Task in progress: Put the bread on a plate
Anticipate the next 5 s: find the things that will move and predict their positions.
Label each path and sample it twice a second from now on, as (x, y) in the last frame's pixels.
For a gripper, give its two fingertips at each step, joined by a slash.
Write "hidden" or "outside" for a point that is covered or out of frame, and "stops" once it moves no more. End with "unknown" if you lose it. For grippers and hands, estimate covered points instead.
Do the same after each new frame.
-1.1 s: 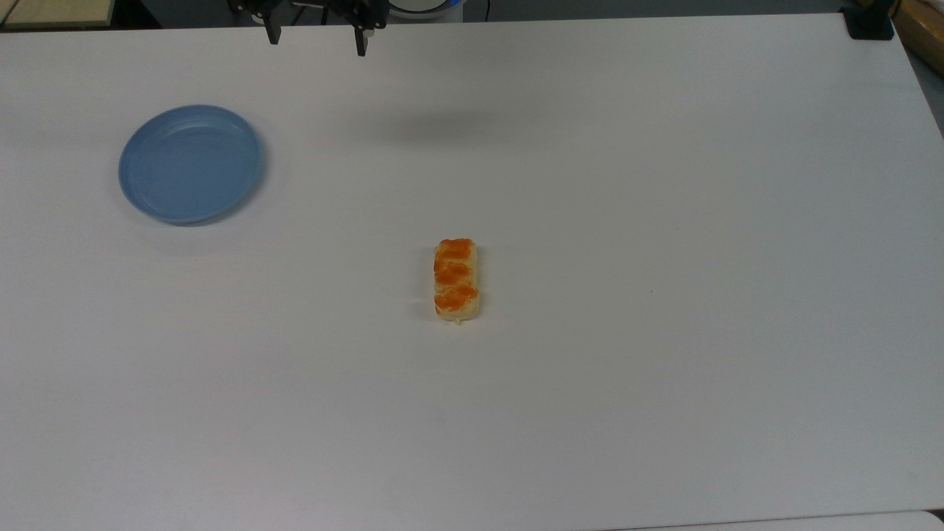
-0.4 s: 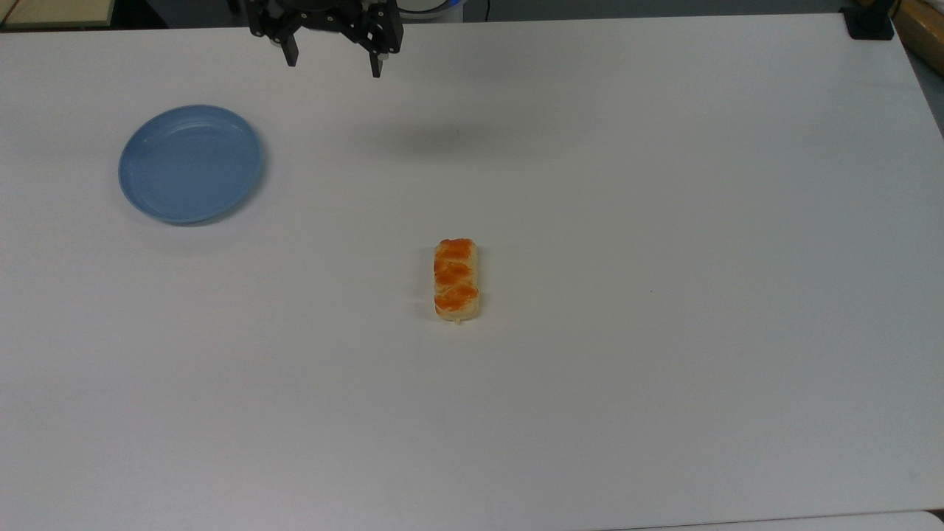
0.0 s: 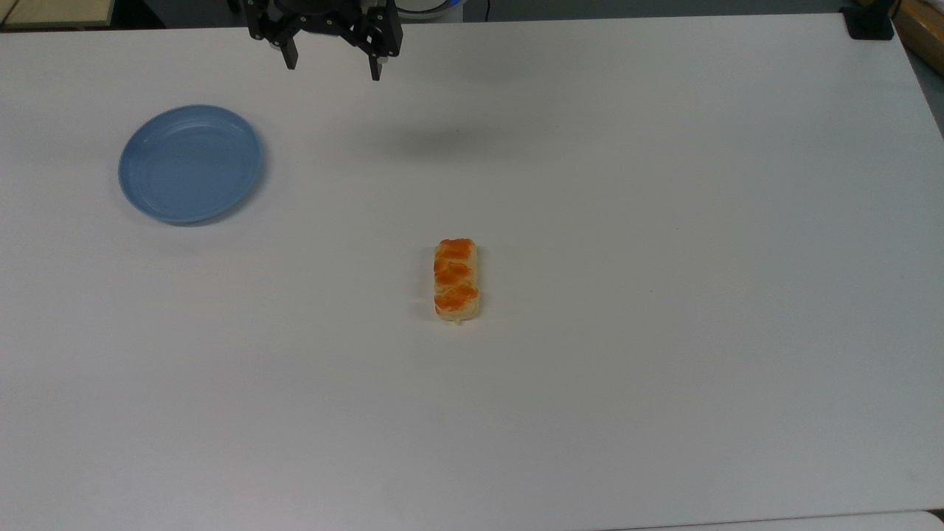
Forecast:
golden bread loaf: (456, 280) (456, 280) (456, 280) (456, 280) (456, 280) (456, 280) (456, 281) (449, 282) (359, 258) (251, 216) (192, 185)
gripper: (298, 64)/(375, 74) (297, 65)/(374, 75) (297, 76)/(373, 86) (317, 126)/(392, 134) (368, 210)/(442, 217) (431, 266)/(500, 273) (433, 282)/(496, 289) (454, 291)/(479, 294) (363, 258)/(384, 260) (239, 204)/(259, 207) (199, 186)/(220, 189)

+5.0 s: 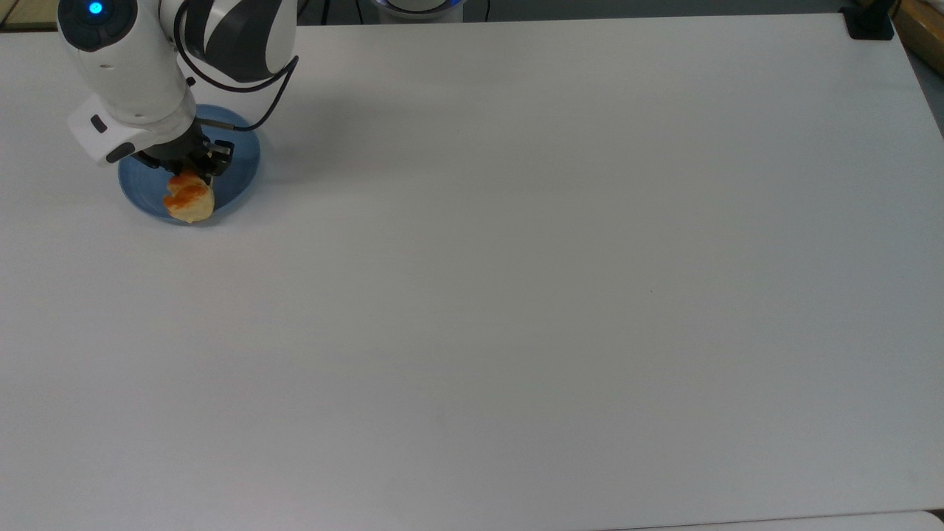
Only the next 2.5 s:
gripper: (200, 186)/(220, 189) (190, 181)/(236, 187) (157, 158)/(218, 169) (180, 129)/(243, 142) (257, 61)/(333, 69) (303, 50)/(381, 67)

